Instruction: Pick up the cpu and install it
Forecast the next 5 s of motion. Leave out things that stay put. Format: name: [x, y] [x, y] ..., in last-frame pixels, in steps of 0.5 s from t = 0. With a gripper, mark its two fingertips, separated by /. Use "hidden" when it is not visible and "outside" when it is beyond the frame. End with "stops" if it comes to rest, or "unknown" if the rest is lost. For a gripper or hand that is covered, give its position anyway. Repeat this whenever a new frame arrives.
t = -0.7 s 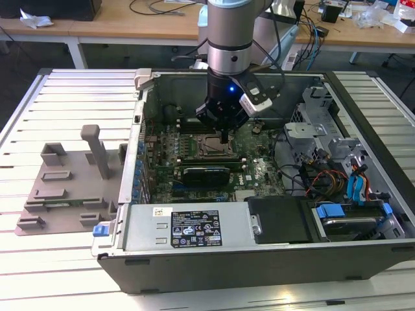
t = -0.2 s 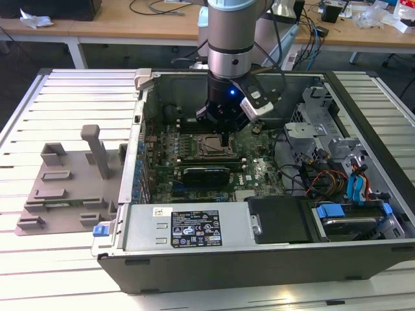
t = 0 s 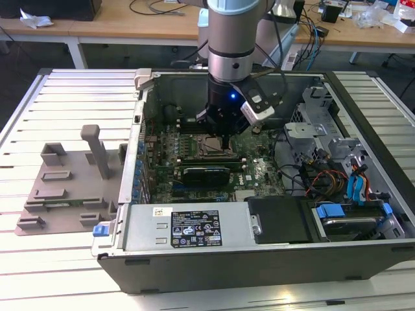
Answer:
gripper: [224, 147]/[224, 147] [224, 148]/[224, 148] [221, 148]/[221, 148] [219, 151]/[219, 151] [216, 150]/[215, 150] [211, 152]/[211, 152] [208, 153]/[207, 153] [204, 154]/[203, 154] [200, 155]/[200, 155] [198, 156]/[197, 156] [196, 156]/[195, 156]

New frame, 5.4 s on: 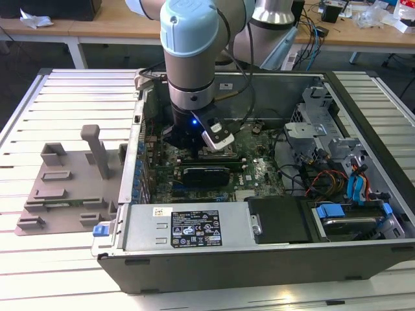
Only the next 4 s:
gripper: [195, 156]/[195, 156] [195, 155]/[195, 155] [195, 155]/[195, 155] [197, 151]/[197, 151] [203, 152]/[203, 152] [211, 149]/[211, 149] [216, 139]/[216, 139] [217, 133]/[217, 133] [218, 128]/[217, 128]

